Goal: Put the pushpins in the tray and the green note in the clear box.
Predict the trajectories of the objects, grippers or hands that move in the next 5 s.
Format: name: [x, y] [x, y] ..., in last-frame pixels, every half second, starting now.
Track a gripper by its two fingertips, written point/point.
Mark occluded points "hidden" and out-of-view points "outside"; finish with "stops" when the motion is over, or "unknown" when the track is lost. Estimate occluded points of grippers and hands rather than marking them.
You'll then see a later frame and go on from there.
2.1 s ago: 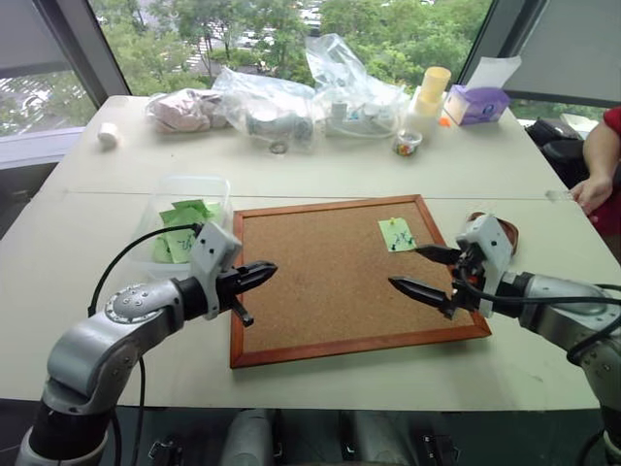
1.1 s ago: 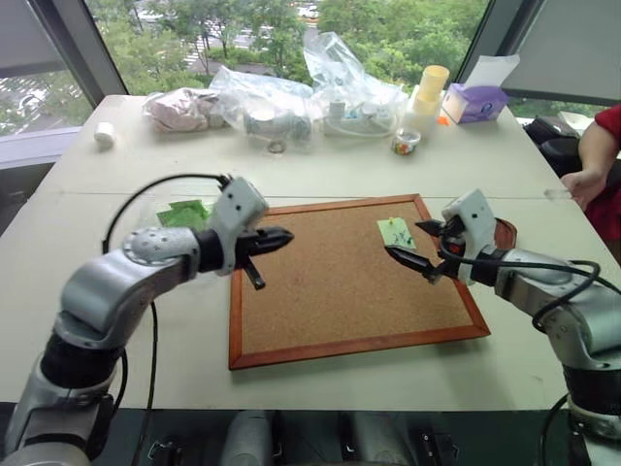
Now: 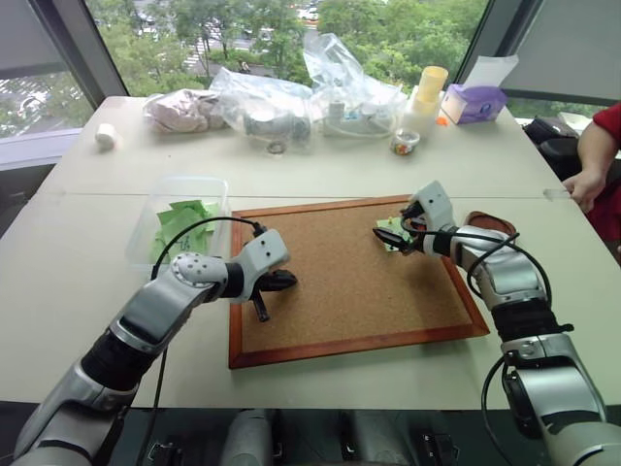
yellow pushpin: [390, 220] hidden hidden hidden hidden hidden [475, 230] hidden hidden hidden hidden
right gripper: [373, 229]/[400, 212] [387, 216]/[391, 213] [406, 198]/[410, 195] [450, 191]/[455, 188] [490, 219]/[497, 218] [489, 213]/[510, 218] [488, 206]/[522, 219] [428, 224]/[465, 218] [394, 239]/[428, 226] [400, 237]/[427, 226] [411, 228]/[426, 221]

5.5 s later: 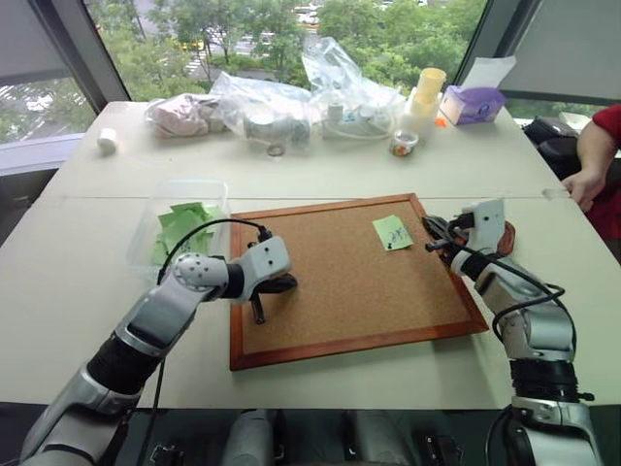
black pushpin: [389, 246] [389, 246] [389, 246] [389, 246] [389, 246] [389, 246] [390, 246] [392, 247] [392, 247] [390, 246] [389, 233]
right gripper: [422, 219]/[426, 217] [475, 213]/[480, 211] [484, 226]/[489, 224] [476, 227]/[494, 224] [469, 223]/[504, 219] [466, 218]/[502, 215] [439, 200]/[478, 193] [366, 250]/[394, 232] [372, 254]/[391, 245] [387, 247]/[391, 244] [386, 234]/[389, 231]

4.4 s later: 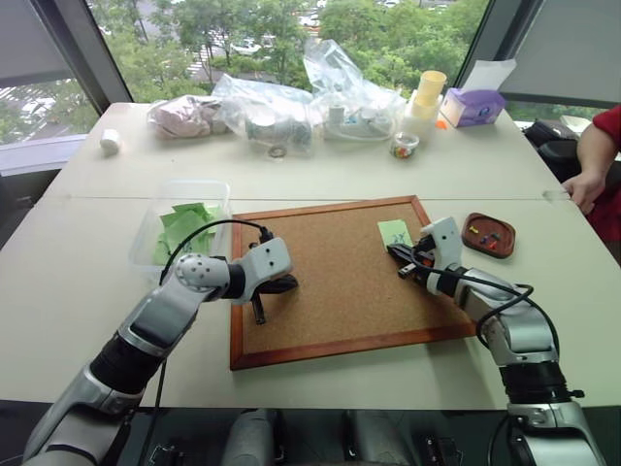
black pushpin: [390, 247] [389, 237] [389, 221] [388, 212] [382, 207] [379, 205] [377, 201] hidden hidden hidden hidden
green paper note: [396, 236] [394, 229] [396, 215] [396, 204] [392, 198] [389, 202] [373, 211] [355, 221] [363, 230] [371, 239] [307, 234]
left gripper: [298, 284]/[295, 281] [298, 284]/[295, 280] [320, 260]/[309, 254] [360, 211]/[339, 214] [385, 190]/[372, 205] [395, 193]/[391, 198] [381, 204]/[379, 205] [369, 217]/[365, 214] [378, 227]/[372, 221] [386, 237]/[378, 229] [314, 220]/[298, 214]
right gripper: [387, 248]/[391, 245] [386, 238]/[390, 235] [386, 221]/[390, 218] [385, 212]/[389, 209] [379, 208]/[383, 204] [376, 206]/[380, 202] [420, 194]/[423, 190] [485, 188]/[492, 185] [480, 201]/[494, 200] [475, 214]/[495, 214] [425, 230]/[451, 215]

